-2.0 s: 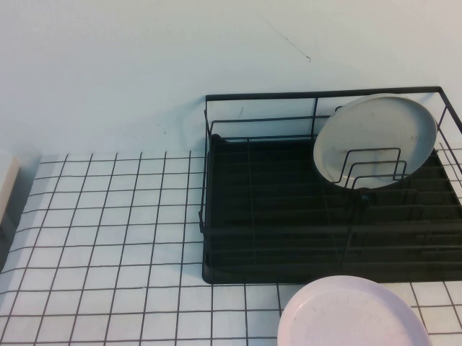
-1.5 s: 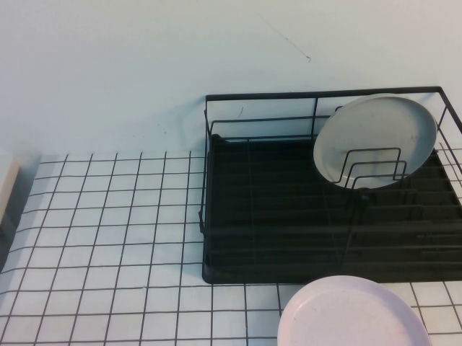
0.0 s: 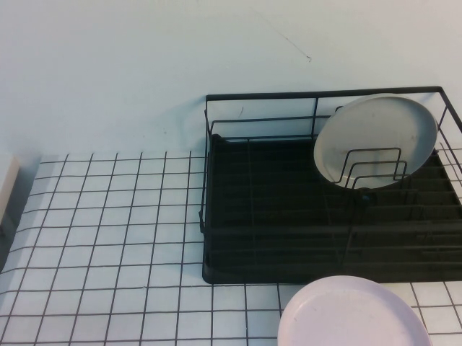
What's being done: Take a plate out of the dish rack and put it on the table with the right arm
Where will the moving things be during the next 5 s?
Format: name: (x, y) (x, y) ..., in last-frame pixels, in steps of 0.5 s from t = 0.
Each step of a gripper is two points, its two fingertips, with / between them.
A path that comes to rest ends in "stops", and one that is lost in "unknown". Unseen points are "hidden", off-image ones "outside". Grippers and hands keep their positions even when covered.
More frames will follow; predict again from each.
grey-blue plate: (375, 141) (375, 141) (375, 141) (378, 130) (408, 125) (456, 136) (397, 298) (371, 318) (364, 329) (355, 340) (355, 340)
robot's right gripper: outside (446, 90)/outside (401, 98)/(418, 70) (397, 99)/(400, 93) (459, 26)/outside outside outside (423, 307)/(427, 306) (404, 321)/(420, 311) (438, 279)/(449, 272) outside

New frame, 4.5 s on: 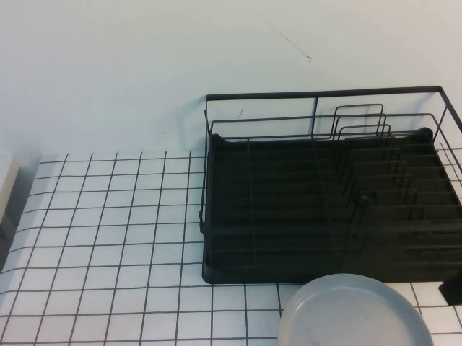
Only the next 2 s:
robot's right gripper: (438, 279)/(449, 272) outside outside outside outside

